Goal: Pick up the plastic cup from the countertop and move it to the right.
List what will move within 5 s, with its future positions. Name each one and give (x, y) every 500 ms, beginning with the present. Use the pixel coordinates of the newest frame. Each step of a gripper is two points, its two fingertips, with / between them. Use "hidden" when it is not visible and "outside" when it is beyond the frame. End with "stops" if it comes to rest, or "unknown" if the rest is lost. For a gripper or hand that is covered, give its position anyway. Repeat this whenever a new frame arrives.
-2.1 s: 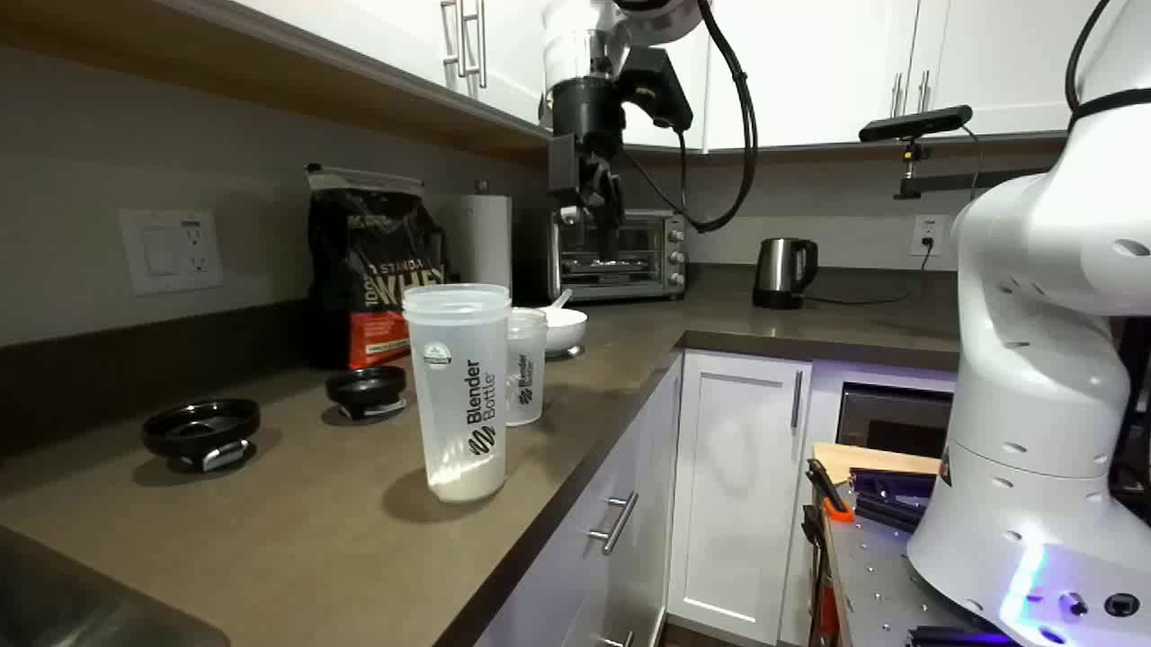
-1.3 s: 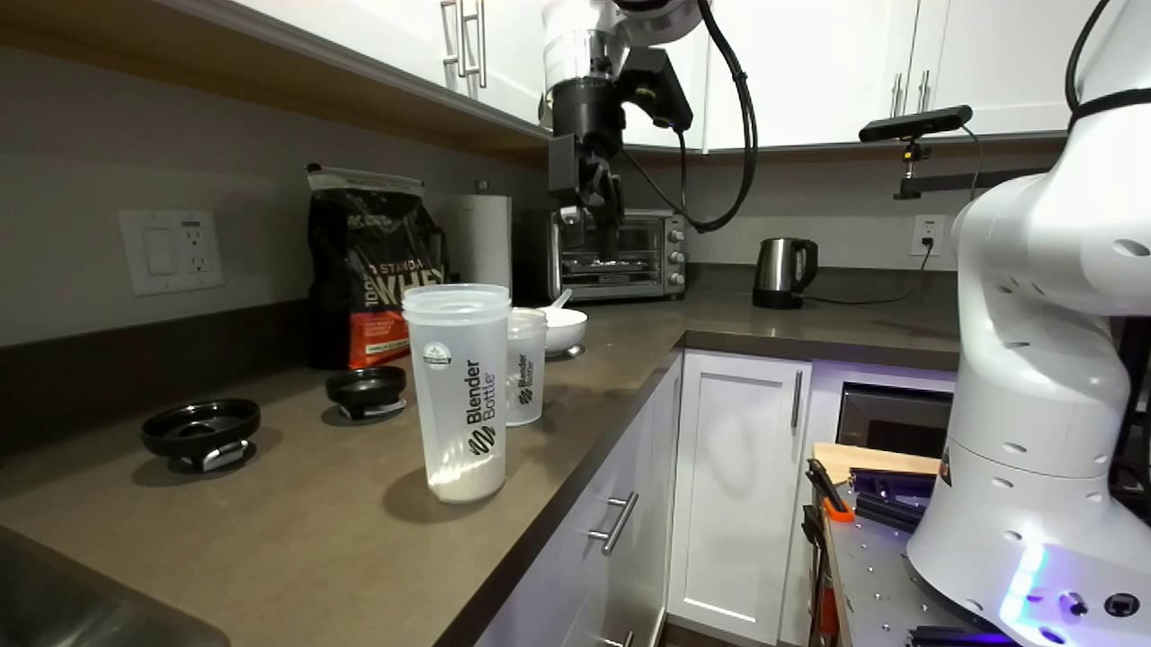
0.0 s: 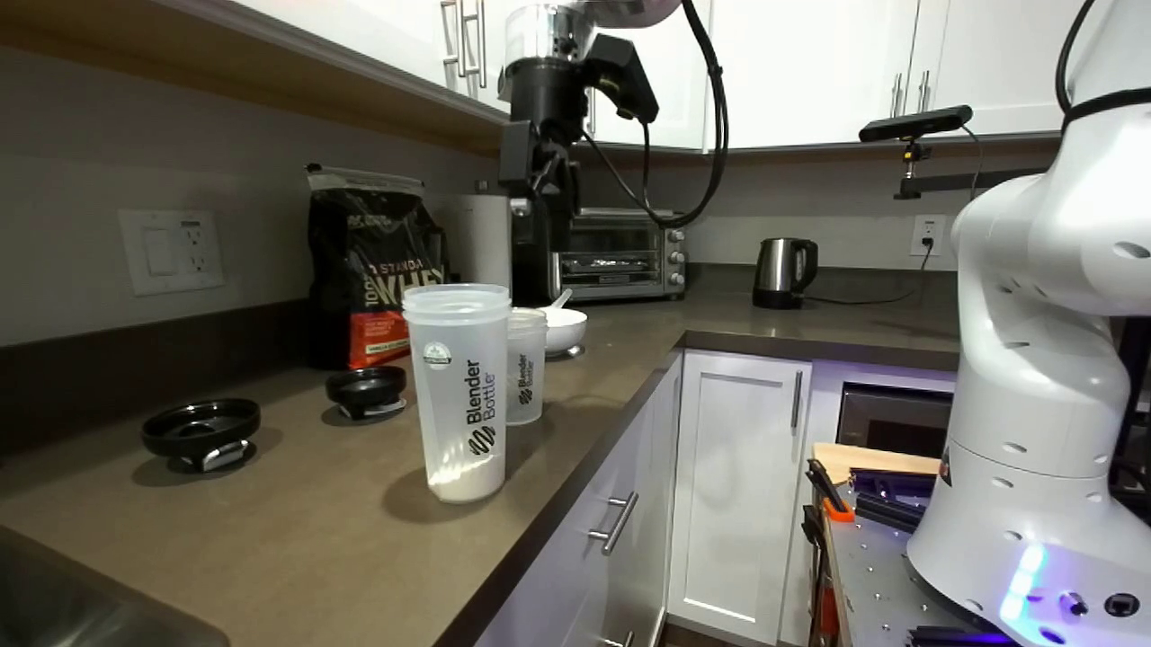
tall translucent plastic shaker cup: (460, 390) (460, 390) (460, 390) (458, 392) (458, 387) (463, 360) (459, 288) (446, 225) (446, 199) (461, 199) (496, 203)
gripper: (559, 253)/(526, 245) (515, 273)/(476, 271) (495, 293)/(463, 295) (484, 308)/(472, 310) (477, 313)/(474, 314) (482, 282)/(479, 284) (476, 215)/(473, 216) (468, 155)/(465, 155) (473, 134)/(469, 134) (486, 142)/(482, 143) (522, 153)/(518, 154)

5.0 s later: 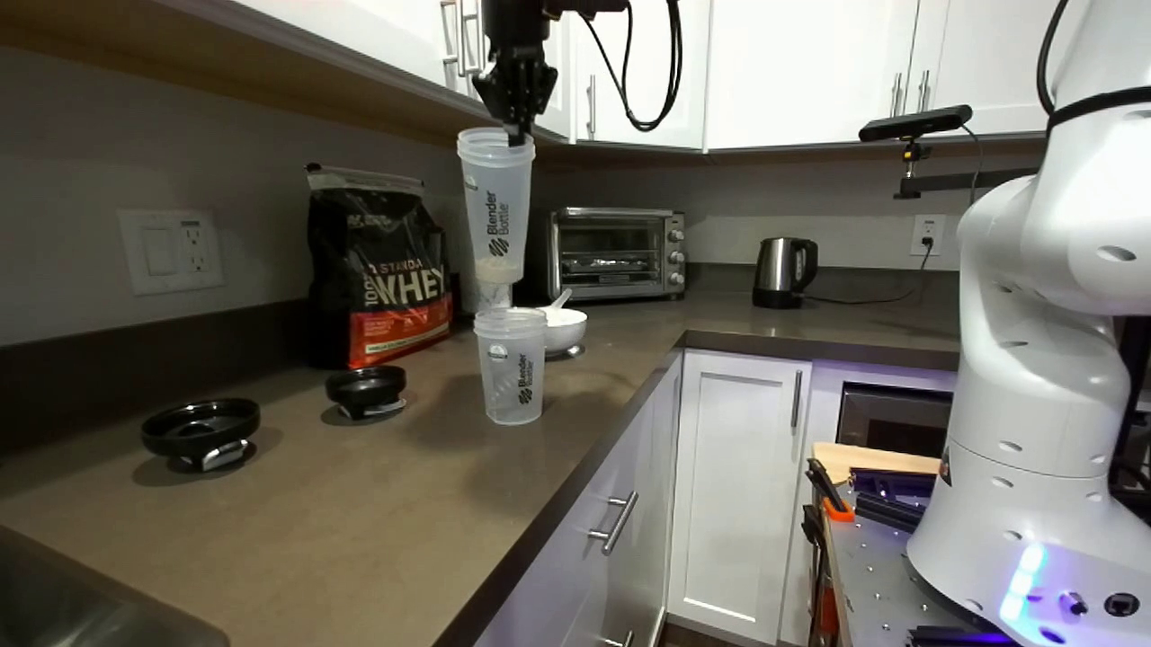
tall translucent plastic shaker cup: (496, 203) (537, 205) (567, 213) (591, 223) (604, 234) (611, 239) (610, 255) (618, 257) (625, 253) (622, 267) (622, 279)
gripper: (522, 153)/(518, 154) (561, 160)/(557, 161) (597, 170)/(593, 171) (617, 186)/(613, 186) (630, 199)/(626, 199) (638, 205)/(634, 206) (634, 223)/(631, 223) (642, 226)/(638, 226) (652, 223)/(649, 223) (644, 237)/(641, 237) (640, 251)/(637, 251)

